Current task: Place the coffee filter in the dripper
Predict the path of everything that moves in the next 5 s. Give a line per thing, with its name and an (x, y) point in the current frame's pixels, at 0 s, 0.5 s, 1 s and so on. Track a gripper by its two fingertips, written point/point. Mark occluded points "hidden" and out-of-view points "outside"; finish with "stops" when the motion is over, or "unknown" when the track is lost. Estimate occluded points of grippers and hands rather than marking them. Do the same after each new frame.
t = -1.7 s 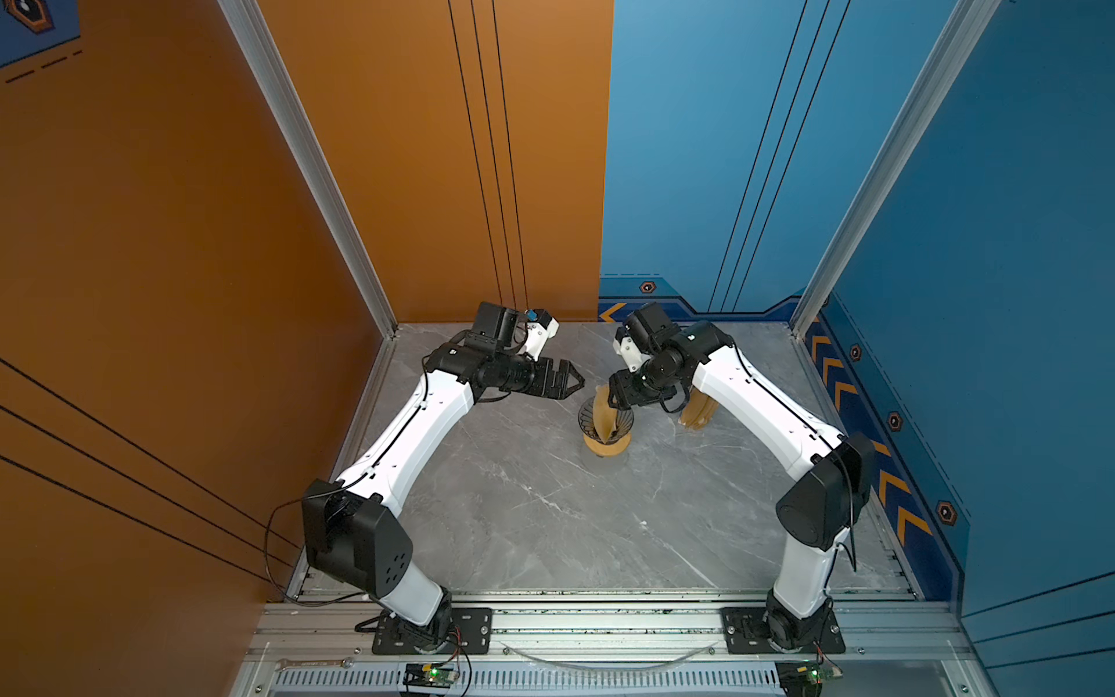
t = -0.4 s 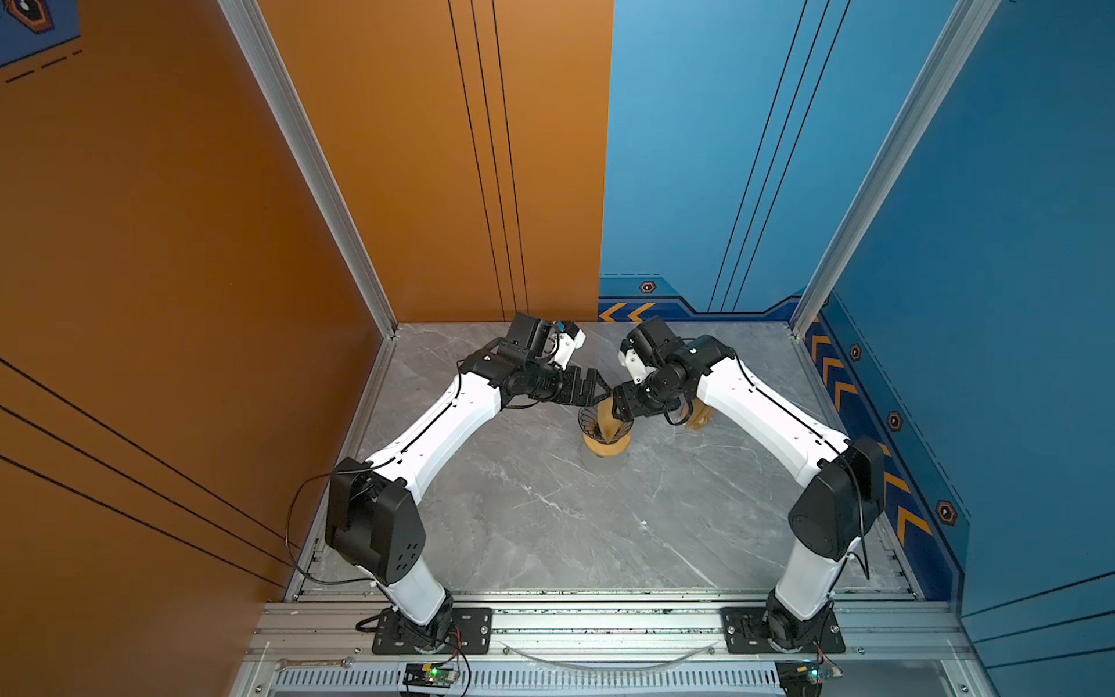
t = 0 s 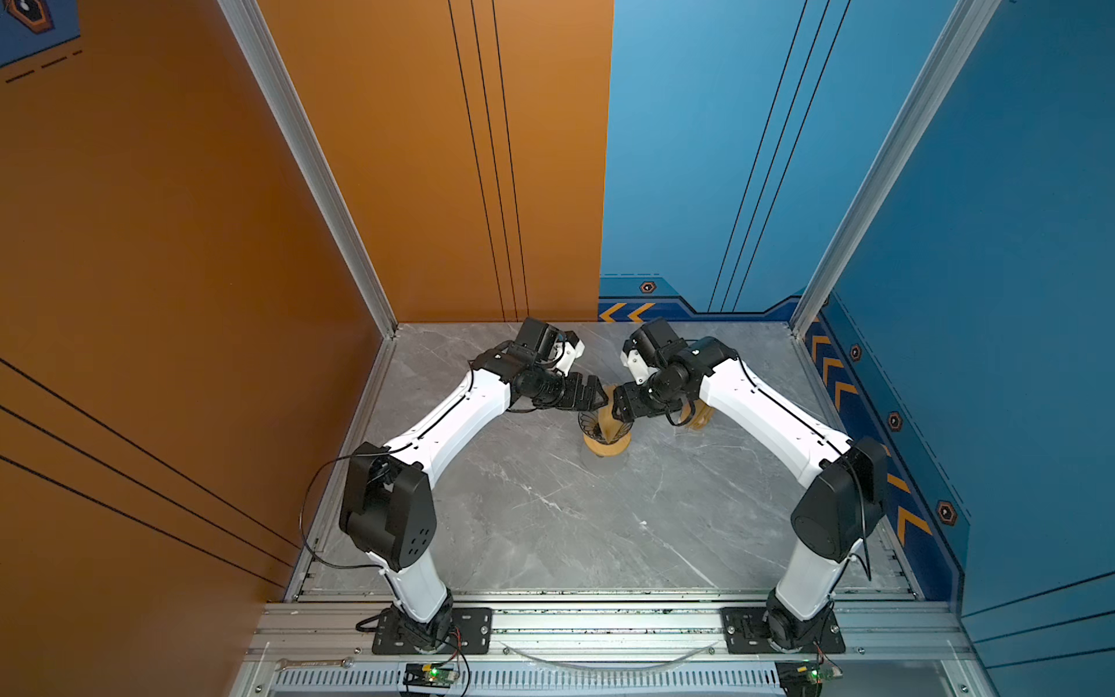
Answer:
robot's left gripper: (572, 401)/(607, 402) (572, 402)/(610, 407) (569, 407)/(607, 413) (569, 409)/(607, 415) (563, 408)/(601, 414) (563, 412)/(601, 417) (560, 416)/(598, 421) stops

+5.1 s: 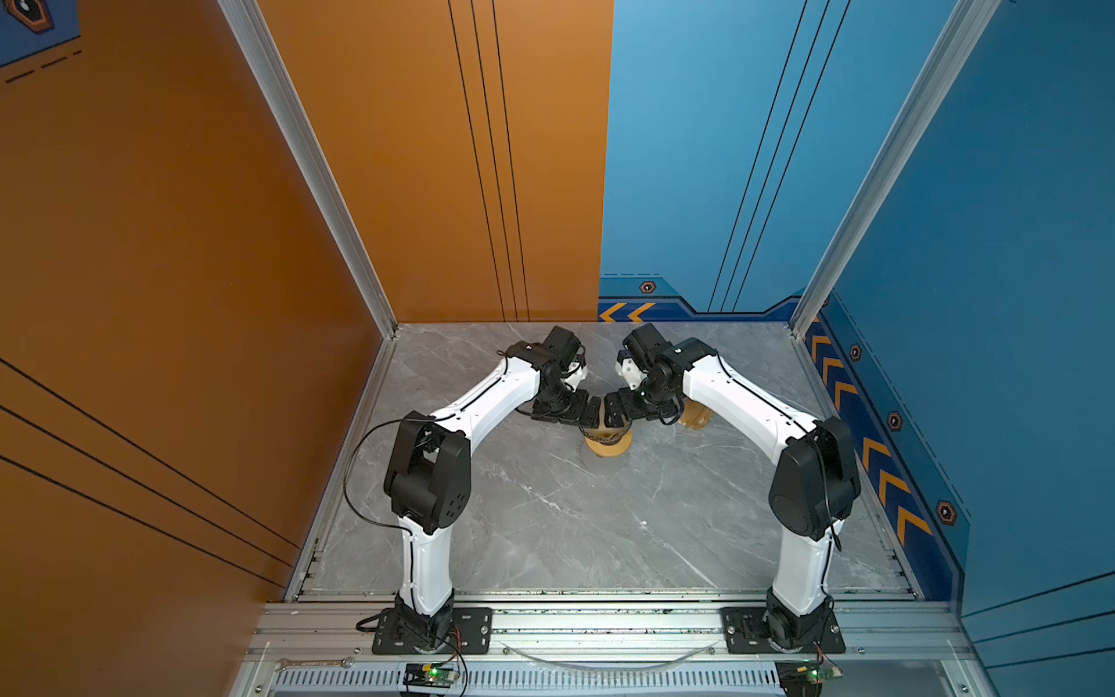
robot's left gripper: (558, 420)/(597, 425) (560, 420)/(598, 425) (560, 419)/(598, 424) (560, 419)/(598, 424) (561, 419)/(598, 424) (561, 418)/(599, 423) (565, 411)/(603, 416) (561, 399)/(599, 405) (548, 378)/(585, 386) (539, 367)/(575, 375) (542, 363)/(577, 371)
robot's right gripper: (609, 423)/(647, 415) (608, 429)/(646, 422) (610, 427)/(649, 422) (609, 428)/(646, 424) (610, 427)/(647, 424) (610, 424)/(647, 420) (611, 415)/(649, 411) (617, 404)/(654, 399) (619, 404)/(641, 393) (608, 405)/(624, 395) (605, 415)/(616, 407)

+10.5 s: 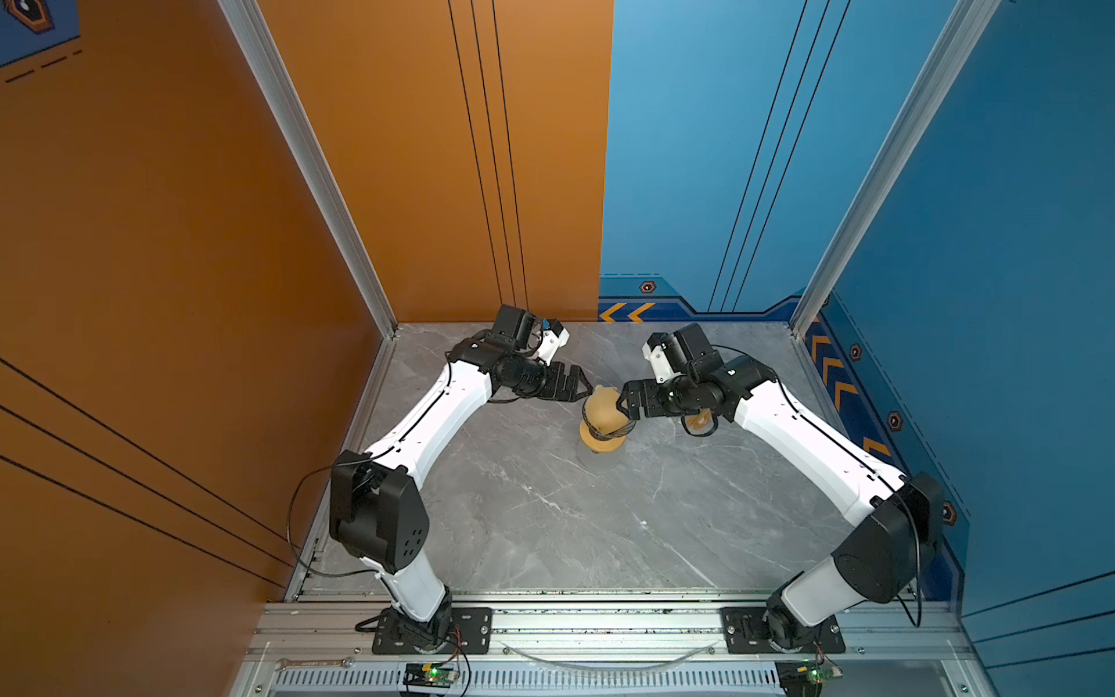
robot's left gripper: (557, 390)/(592, 392) (561, 403)/(596, 405) (560, 411)/(596, 412) stops
robot's right gripper: (620, 405)/(661, 402) (615, 412)/(656, 413) (611, 415)/(651, 417) (612, 414)/(652, 416) (612, 418)/(651, 419) (613, 420)/(651, 421) (605, 413)/(641, 413) (606, 409)/(642, 411) (604, 411)/(639, 413) (602, 421)/(637, 422) (604, 426)/(639, 426)

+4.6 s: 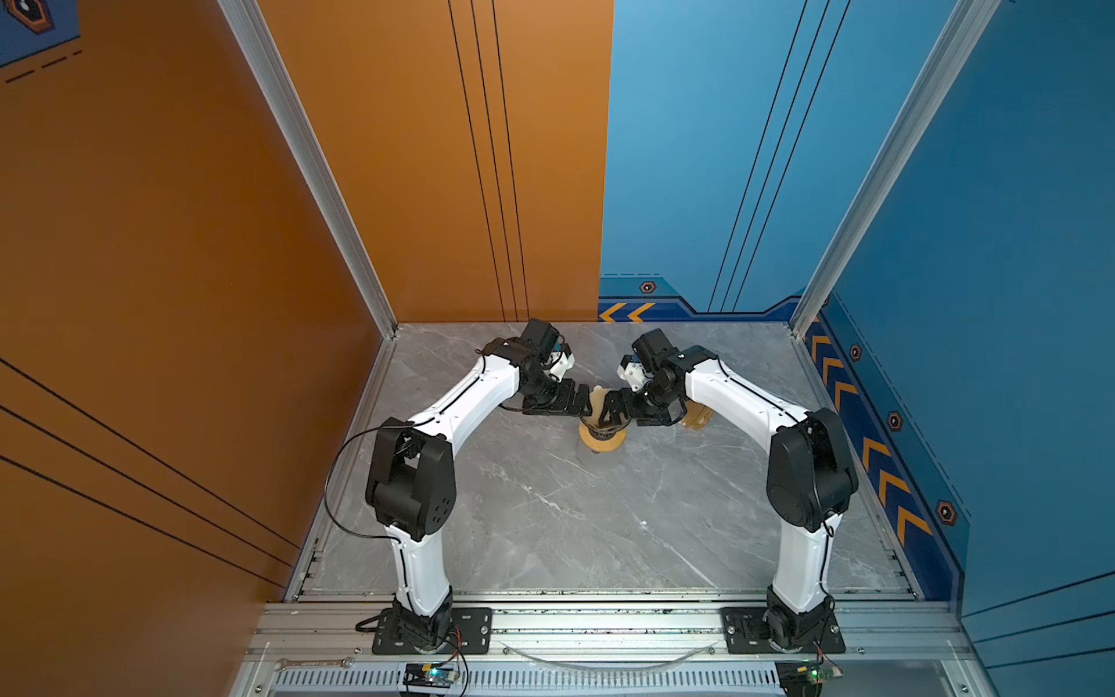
robot's left gripper: (554, 412)/(591, 413) (554, 413)/(591, 414) (557, 412)/(594, 412) (558, 406)/(595, 407) (557, 386)/(594, 391) (557, 380)/(593, 390) (531, 371)/(571, 382) (467, 411)/(511, 410) (440, 418)/(485, 415) (440, 407)/(485, 408) (440, 400)/(484, 402)
robot's right gripper: (603, 422)/(638, 423) (604, 426)/(639, 426) (603, 409)/(638, 410) (612, 395)/(648, 395) (628, 408)/(665, 407) (633, 428)/(671, 420) (644, 433)/(685, 422) (678, 437)/(723, 430) (698, 436)/(745, 436) (709, 431)/(757, 435) (731, 415)/(780, 424)

